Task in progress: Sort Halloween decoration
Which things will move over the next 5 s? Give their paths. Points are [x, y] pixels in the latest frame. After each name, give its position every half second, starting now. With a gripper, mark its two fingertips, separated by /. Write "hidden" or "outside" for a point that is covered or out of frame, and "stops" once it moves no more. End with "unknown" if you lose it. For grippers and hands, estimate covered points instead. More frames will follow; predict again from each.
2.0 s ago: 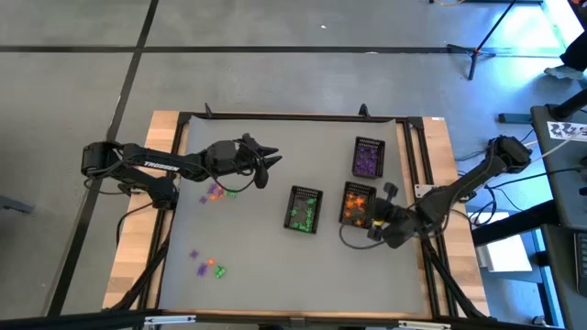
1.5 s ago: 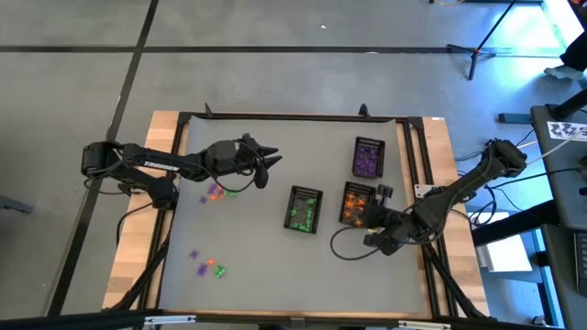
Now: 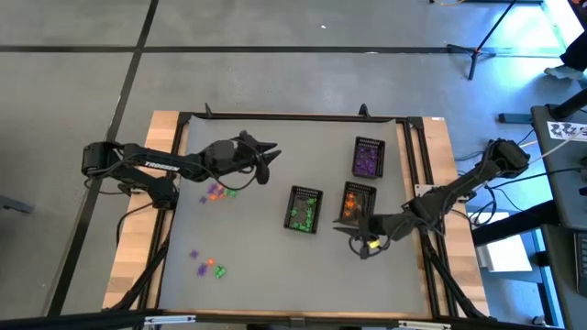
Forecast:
green toy: [228, 192] hidden hidden hidden hidden hidden hidden hidden [305, 196] [307, 207] [307, 210]
robot's left gripper: [278, 145]/[281, 151] [263, 130]/[267, 137] [233, 166]/[238, 172] [222, 184]/[227, 189] [225, 187]/[231, 191] [224, 189]/[229, 193] [235, 187]/[236, 187] [277, 177]/[278, 177] [303, 195]/[303, 196] [295, 187]/[298, 197] [236, 180]/[244, 187]
robot's right gripper: [333, 228]/[333, 223] [334, 234]/[333, 229] [347, 213]/[346, 208] [346, 211]/[346, 206] stops

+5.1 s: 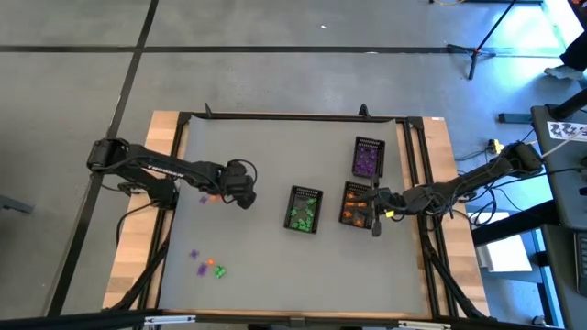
robot's left gripper: [235, 183]/[243, 189] [230, 191]/[238, 195] [237, 191]/[238, 191] [290, 180]/[290, 181] [302, 194]/[304, 199] [276, 186]/[281, 195] [218, 188]/[225, 193] [210, 197]/[218, 201] [218, 200]/[218, 200] [248, 195]/[249, 195] [295, 207]/[295, 207]

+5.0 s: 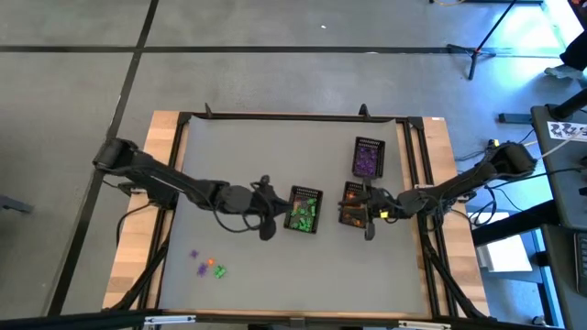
orange toy pumpkin: hidden [309, 224] [312, 239] [309, 253] [305, 266] [305, 266] hidden hidden hidden hidden hidden
robot's left gripper: [295, 207]/[295, 207] [310, 224]/[310, 224] [313, 232]/[313, 232] [312, 233]/[312, 233] [305, 229]/[305, 229] [281, 211]/[281, 211] [272, 209]/[272, 209] stops
robot's right gripper: [338, 209]/[338, 205] [315, 221]/[315, 216] [313, 232]/[312, 226] [316, 241]/[314, 235] [316, 259]/[312, 248] [307, 273]/[303, 264] [308, 268]/[305, 258] [307, 267]/[304, 259] [304, 265]/[304, 264] [317, 254]/[316, 254] [345, 210]/[345, 208]

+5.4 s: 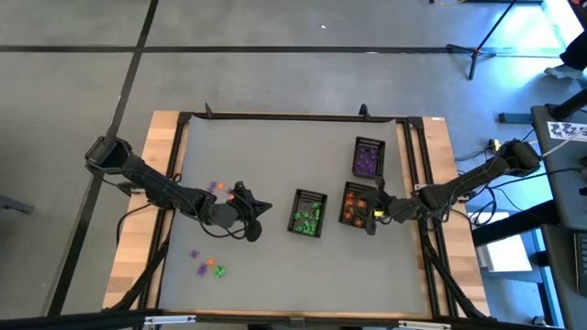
purple toy spider: [210, 190] hidden hidden hidden hidden hidden hidden hidden [310, 225] [317, 232] [318, 230]
robot's left gripper: [272, 206]/[272, 206] [247, 183]/[247, 184] [221, 181]/[226, 185] [206, 189]/[214, 193] [202, 199]/[210, 203] [204, 202]/[207, 203] [222, 198]/[222, 198] [273, 197]/[273, 197] [312, 229]/[312, 229] [319, 233]/[319, 234] [317, 234]/[317, 234]
robot's right gripper: [348, 206]/[350, 199] [347, 206]/[350, 195] [347, 206]/[350, 195] [347, 206]/[350, 195] [347, 206]/[350, 196] [347, 206]/[350, 196] [346, 206]/[349, 195] [344, 207]/[347, 195] [337, 223]/[335, 210] [319, 240]/[316, 227] [315, 245]/[312, 233]

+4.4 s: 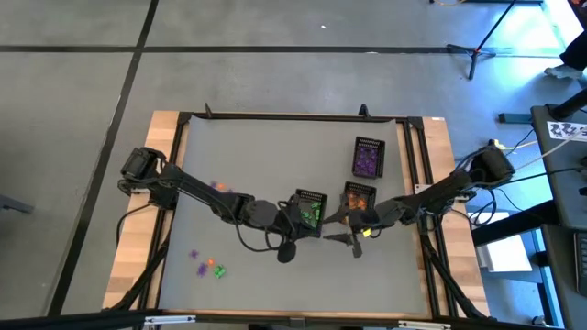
purple toy spider: [317, 232] [318, 230] [318, 229] [318, 227] [340, 203] [362, 178] [363, 169] stops
robot's left gripper: [319, 234]/[319, 234] [318, 234]/[318, 234] [316, 235]/[316, 235] [316, 229]/[316, 235] [301, 205]/[303, 213] [281, 187]/[283, 192] [272, 187]/[275, 192] [230, 187]/[234, 189] [212, 185]/[217, 187] [210, 188]/[215, 190] [208, 190]/[212, 192]
robot's right gripper: [323, 237]/[320, 224] [315, 246]/[312, 232] [314, 240]/[314, 239] [315, 226]/[315, 225] [346, 177]/[347, 177] [369, 157]/[369, 156] [360, 161]/[367, 155] [341, 183]/[345, 176] stops

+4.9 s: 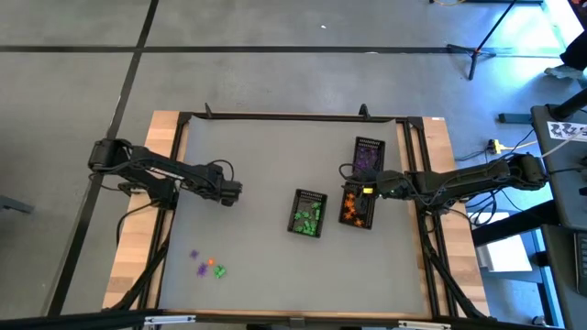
purple toy spider: hidden hidden hidden hidden hidden hidden [326, 204] [323, 211] [322, 215] [321, 202] [343, 176]
robot's left gripper: [208, 190]/[212, 192] [210, 191]/[210, 191] [229, 187]/[229, 187] [278, 184]/[278, 184] [308, 187]/[308, 187] [324, 200]/[324, 200] [324, 208]/[324, 208] [322, 214]/[322, 214] [321, 214]/[321, 214] [319, 210]/[318, 214] [308, 200]/[308, 206]
robot's right gripper: [342, 186]/[344, 179] [341, 187]/[344, 180] [341, 187]/[344, 180] [337, 193]/[338, 186] [336, 199]/[336, 191] [335, 202]/[334, 192] [327, 216]/[322, 203] [319, 224]/[315, 214] [318, 221]/[317, 219] [316, 212]/[316, 211] [344, 166]/[345, 165]

